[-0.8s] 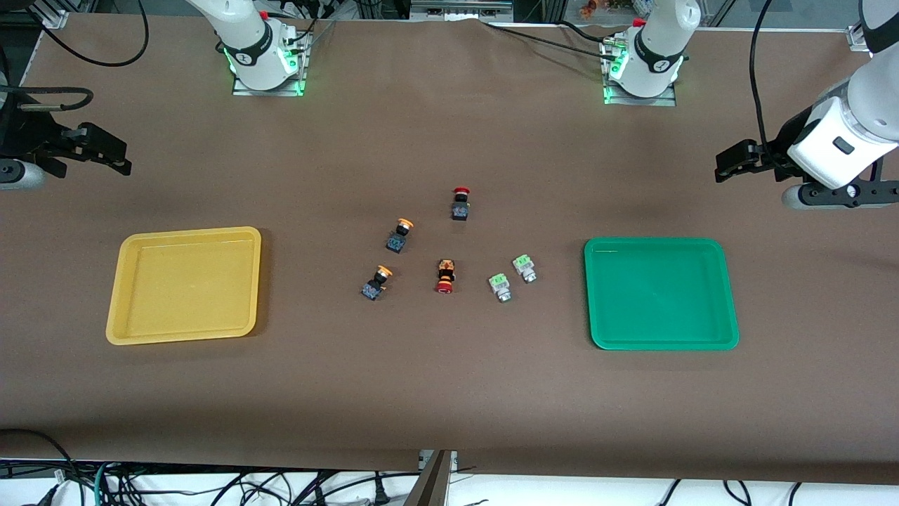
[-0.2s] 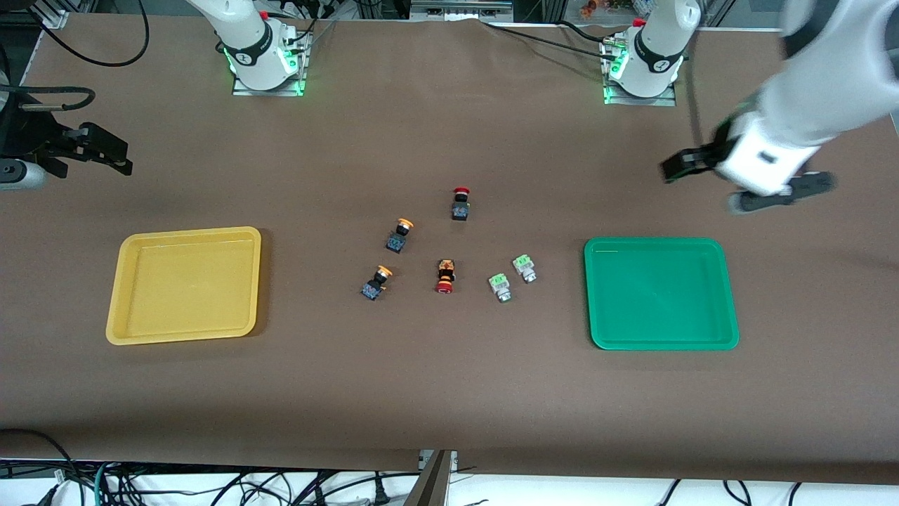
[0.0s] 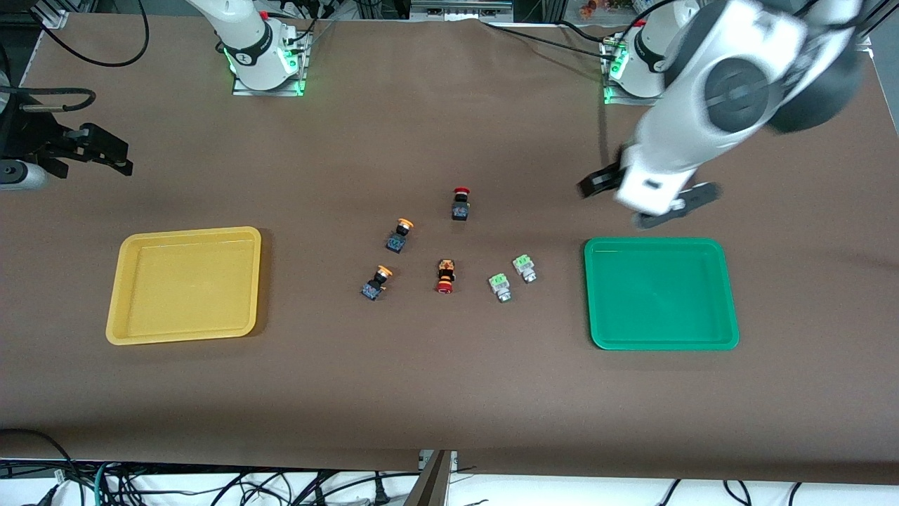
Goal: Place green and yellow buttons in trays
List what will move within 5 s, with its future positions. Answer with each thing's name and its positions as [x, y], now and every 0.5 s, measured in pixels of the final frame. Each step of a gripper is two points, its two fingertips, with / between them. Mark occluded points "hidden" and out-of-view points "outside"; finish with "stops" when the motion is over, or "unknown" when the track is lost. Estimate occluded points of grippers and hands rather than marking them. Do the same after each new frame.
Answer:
green and white button: [524, 267] [524, 267] hidden hidden hidden hidden hidden [694, 285] hidden hidden hidden
green and white button: [500, 287] [500, 287] [500, 287] [500, 287] [500, 287] [500, 287] [500, 287] [500, 287] [536, 293] [587, 301] [638, 310]
yellow-capped black button: [377, 282] [377, 282] [377, 282] [377, 282] [377, 282] [328, 284] [253, 286] [178, 288] [158, 288] stops
robot's left gripper: [589, 193]/[634, 173] [517, 265]/[547, 241] [505, 269]/[534, 248] [514, 270]/[533, 258] [564, 279]/[580, 273] [664, 288]/[689, 287] [591, 282]/[625, 276] [483, 294]/[517, 281] [480, 294]/[506, 284] [507, 291]/[524, 286] [629, 300]/[649, 300]
robot's right gripper: [69, 174]/[128, 171] [100, 196]/[154, 193] [201, 250]/[245, 257] [322, 276]/[358, 292] [353, 282]/[384, 299] [362, 281]/[384, 293] [278, 289]/[296, 293] [148, 289]/[167, 288] [196, 283]/[234, 286] [342, 252]/[378, 266] [378, 240]/[410, 255]

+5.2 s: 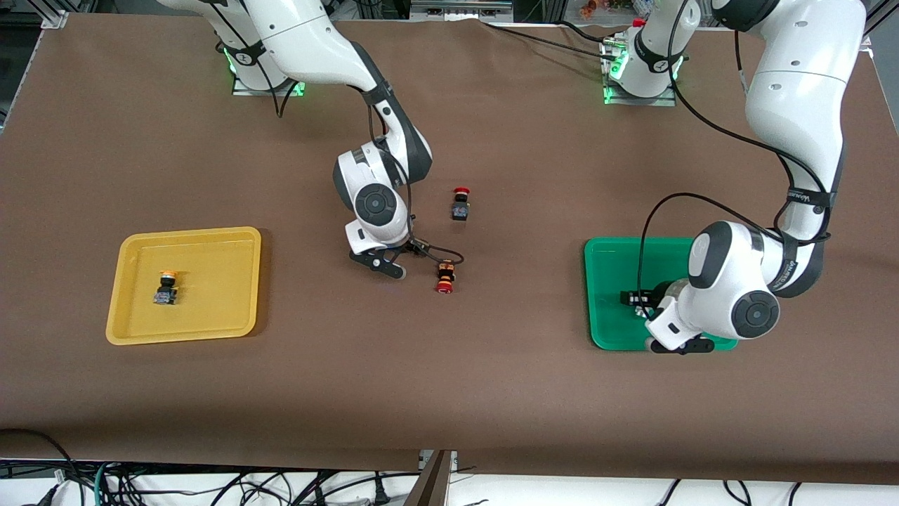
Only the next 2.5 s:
yellow-capped black button: hidden [368, 252] hidden [187, 284] stops
robot's left gripper: [625, 298]/[651, 298] [654, 261]/[700, 261] [712, 189]/[769, 188] [746, 181]/[801, 179] [740, 170]/[795, 169] [747, 168]/[802, 167]
robot's right gripper: [386, 238]/[415, 251] [351, 261]/[366, 266] [203, 285]/[220, 284] [193, 289]/[233, 284] [150, 270]/[195, 266] [109, 210]/[159, 206]

